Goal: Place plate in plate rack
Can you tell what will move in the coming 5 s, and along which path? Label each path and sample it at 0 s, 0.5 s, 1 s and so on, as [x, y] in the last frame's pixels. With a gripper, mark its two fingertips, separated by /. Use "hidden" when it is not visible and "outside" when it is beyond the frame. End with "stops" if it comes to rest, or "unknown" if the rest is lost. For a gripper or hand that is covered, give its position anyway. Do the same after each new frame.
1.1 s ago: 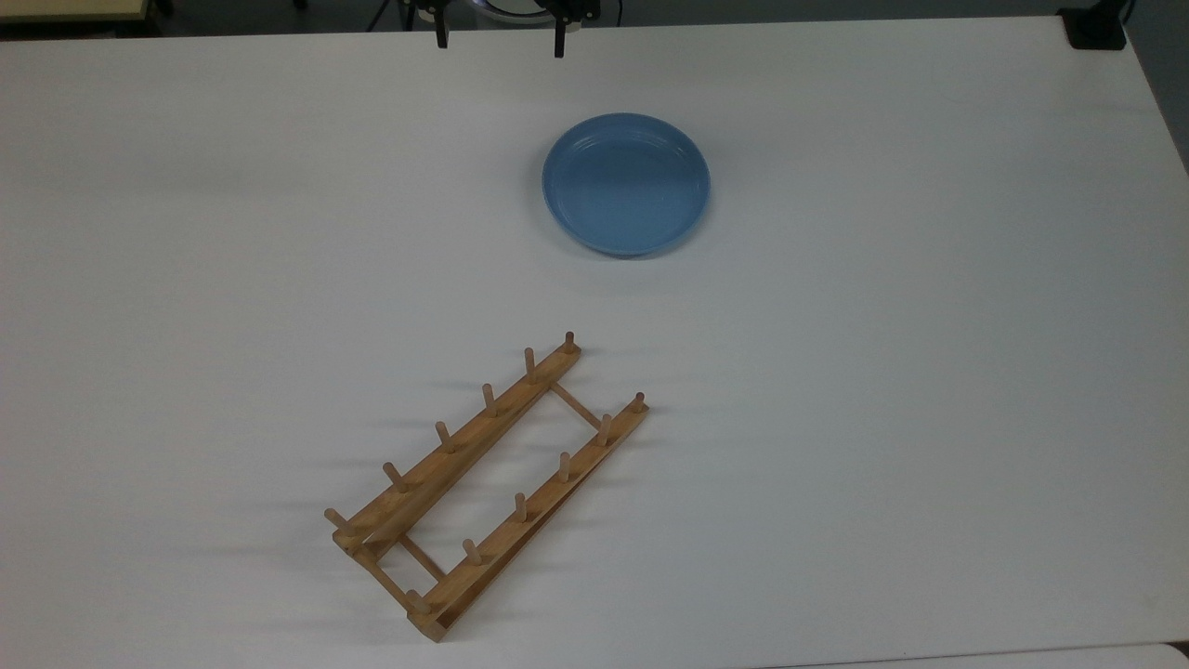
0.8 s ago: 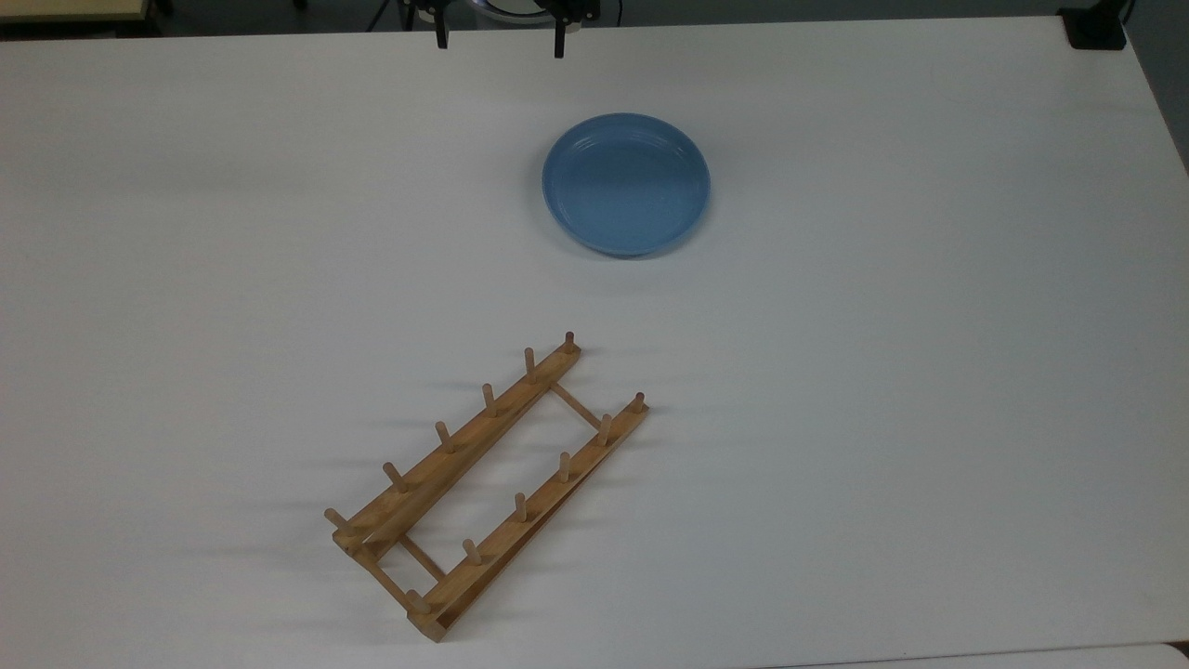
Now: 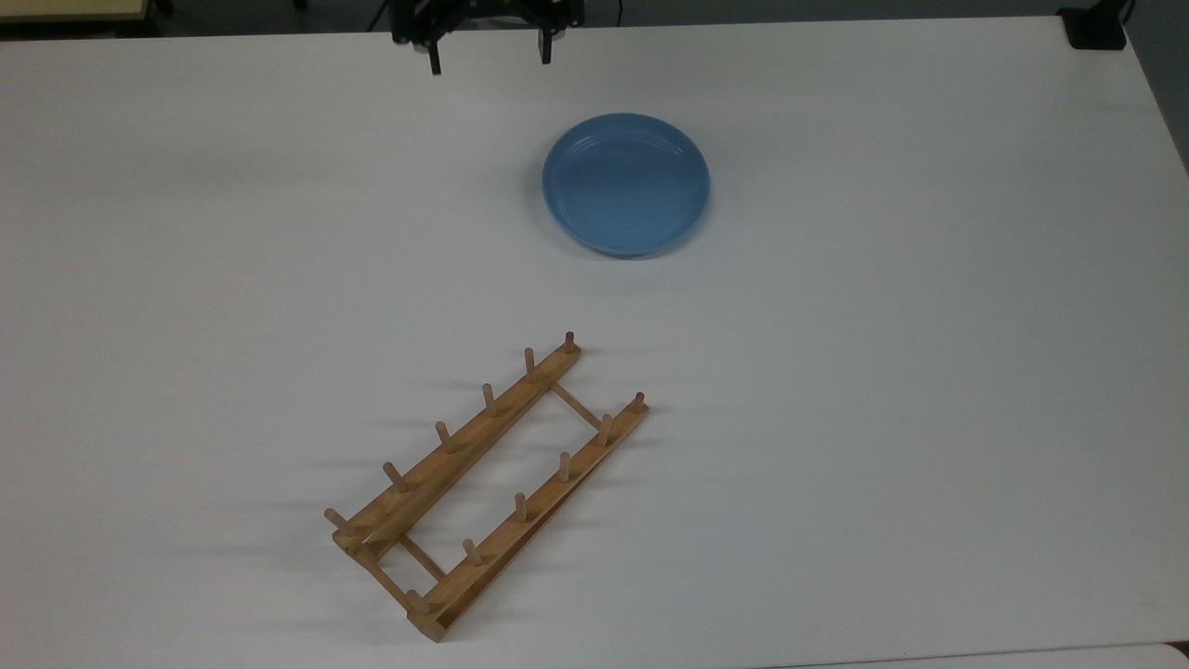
blue plate: [626, 184] [626, 184] [626, 184] [626, 184] [632, 186] [637, 202] [579, 292] [541, 357] [513, 386] [531, 395] [538, 394]
black robot gripper: [437, 72]/[546, 63] [489, 166]/[567, 136] [532, 221]/[594, 180] [554, 213]/[581, 191] [550, 202]/[561, 195] [534, 199]/[547, 193] [472, 256]/[488, 251] [436, 301]/[452, 297] [412, 312]/[429, 310] [433, 327]/[450, 325] [434, 331]/[478, 341]

